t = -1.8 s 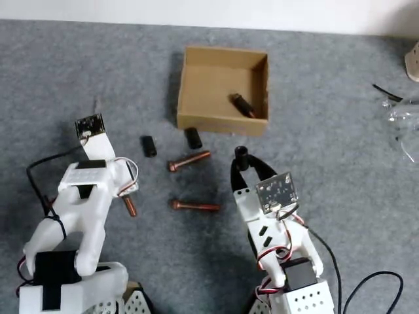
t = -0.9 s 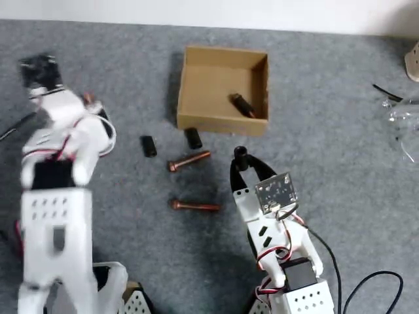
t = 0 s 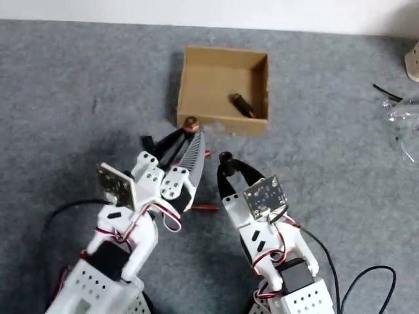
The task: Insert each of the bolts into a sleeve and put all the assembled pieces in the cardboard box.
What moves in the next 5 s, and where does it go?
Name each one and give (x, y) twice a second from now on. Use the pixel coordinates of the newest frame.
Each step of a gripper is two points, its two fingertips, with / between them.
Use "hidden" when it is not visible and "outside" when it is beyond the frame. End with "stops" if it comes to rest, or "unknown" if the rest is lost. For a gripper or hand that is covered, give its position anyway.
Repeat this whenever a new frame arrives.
copper bolt: (198, 138) (200, 141) (203, 144) (208, 149) (214, 153) (217, 160) (219, 169) (220, 171) (226, 170) (232, 167) (236, 166)
black sleeve: (227, 164) (224, 165) (221, 167) (220, 168) (221, 168) (220, 170) (219, 171) (219, 171) (225, 169) (231, 166) (235, 164)
left gripper: (185, 129)/(201, 129) (188, 132)/(203, 132) (190, 135)/(205, 135) (195, 139)/(211, 138) (204, 142)/(217, 139) (206, 148)/(219, 147) (202, 152)/(227, 156) (176, 134)/(210, 128) (143, 137)/(170, 132) (109, 145)/(123, 145) (89, 150)/(95, 152)
right gripper: (220, 166)/(234, 161) (217, 168)/(231, 162) (214, 169)/(228, 163) (213, 170)/(227, 164) (213, 170)/(227, 164) (213, 171)/(226, 164) (212, 172)/(225, 164) (212, 172)/(225, 164) (217, 170)/(231, 162) (224, 167)/(238, 160) (226, 158)/(240, 151)

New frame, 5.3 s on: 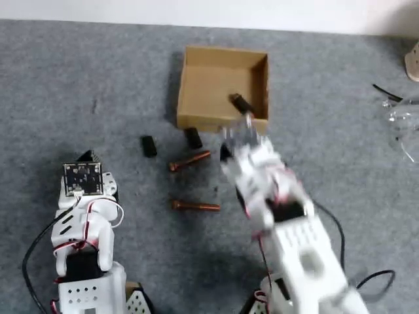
right gripper: (224, 146)/(237, 140) (231, 93)/(243, 90) (229, 92)/(245, 89) (227, 92)/(246, 89) (217, 97)/(238, 92) (178, 126)/(198, 114) (172, 156)/(189, 144) (179, 156)/(196, 144) (182, 151)/(199, 140) (185, 145)/(202, 137) (188, 139)/(203, 134)

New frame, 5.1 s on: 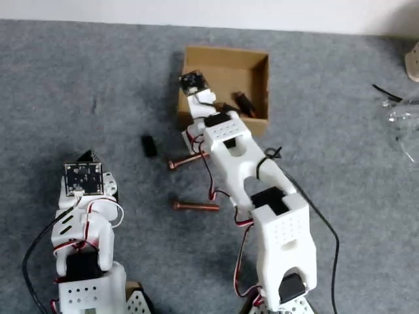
black sleeve: hidden hidden hidden (237, 169) (260, 182) (279, 178) stops
left gripper: (89, 150)/(95, 152) (89, 150)/(95, 152) (93, 150)/(99, 152) (96, 150)/(102, 152) (99, 149)/(104, 151) (100, 150)/(105, 152) (119, 154)/(125, 156) (136, 151)/(141, 153) (160, 128)/(166, 132) (172, 158)/(175, 171) (176, 152)/(180, 173)
right gripper: (189, 138)/(203, 133) (189, 139)/(202, 135) (209, 157)/(223, 152) (230, 174)/(244, 169) (252, 185)/(266, 181) (271, 177)/(286, 177) stops

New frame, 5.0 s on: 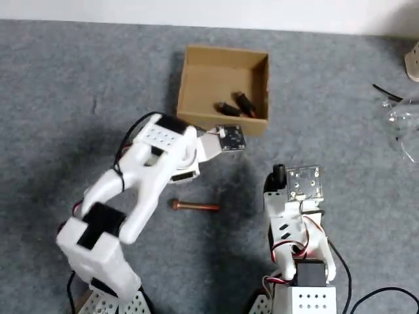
copper bolt: hidden (189, 159) (189, 158) (189, 159) (189, 160) (174, 163) (149, 173) (106, 197) (104, 187) stops
left gripper: (176, 152)/(180, 173) (180, 152)/(183, 168) (178, 154)/(181, 166) (178, 155)/(180, 165) (179, 157)/(181, 166) (163, 160)/(165, 169) (136, 170)/(138, 180) (94, 195)/(97, 206) (91, 178)/(100, 188) (88, 191)/(109, 184) (96, 200)/(114, 189)

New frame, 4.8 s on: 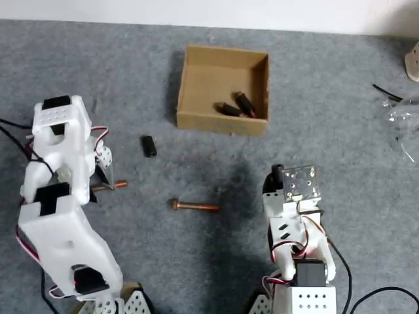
black sleeve: (278, 175) (278, 175) (278, 175) (278, 175) (278, 175) (278, 175) (278, 175) (278, 175) (276, 176) (265, 178) (255, 180)
copper bolt: (105, 187) (105, 188) (105, 188) (106, 190) (106, 192) (103, 139) hidden hidden (36, 166) (91, 160) (147, 155)
left gripper: (96, 201)/(113, 190) (97, 199)/(115, 188) (99, 196)/(117, 186) (102, 194)/(117, 185) (105, 196)/(114, 188) (101, 142)/(109, 137) (56, 69)/(65, 64) (38, 123)/(52, 117) (34, 166)/(51, 158) (89, 160)/(103, 155) (143, 155)/(155, 151)
right gripper: (270, 175)/(285, 174) (270, 175)/(285, 174) (270, 175)/(285, 174) (270, 175)/(285, 174) (270, 175)/(285, 174) (270, 175)/(285, 174) (270, 175)/(285, 174) (270, 175)/(285, 174) (268, 175)/(283, 174) (257, 178)/(272, 176) (247, 180)/(262, 177)

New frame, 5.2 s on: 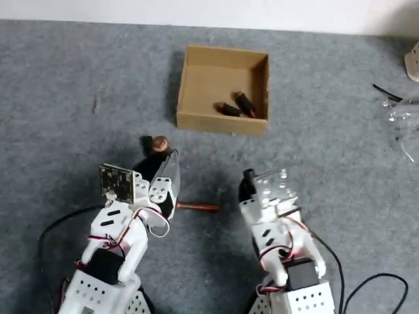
black sleeve: (251, 181) (230, 183) (213, 184) (212, 183) (212, 183) (213, 183) (213, 183) (214, 183) (213, 181) (213, 177) (213, 173)
copper bolt: (169, 153) (179, 156) (188, 159) (191, 161) (191, 162) (191, 164) (193, 164) (196, 161) (194, 157) (192, 153) (191, 150)
left gripper: (165, 152)/(176, 150) (176, 155)/(187, 154) (186, 158)/(197, 157) (188, 159)/(200, 158) (188, 162)/(200, 160) (189, 165)/(201, 163) (191, 165)/(202, 163) (194, 163)/(205, 161) (192, 160)/(203, 157) (191, 157)/(202, 153) (189, 153)/(201, 150)
right gripper: (243, 181)/(257, 177) (223, 184)/(236, 178) (205, 187)/(218, 178) (204, 186)/(217, 176) (204, 186)/(217, 175) (204, 185)/(217, 175) (205, 185)/(218, 175) (206, 185)/(219, 175) (205, 184)/(219, 173) (205, 181)/(218, 169) (204, 178)/(218, 165)

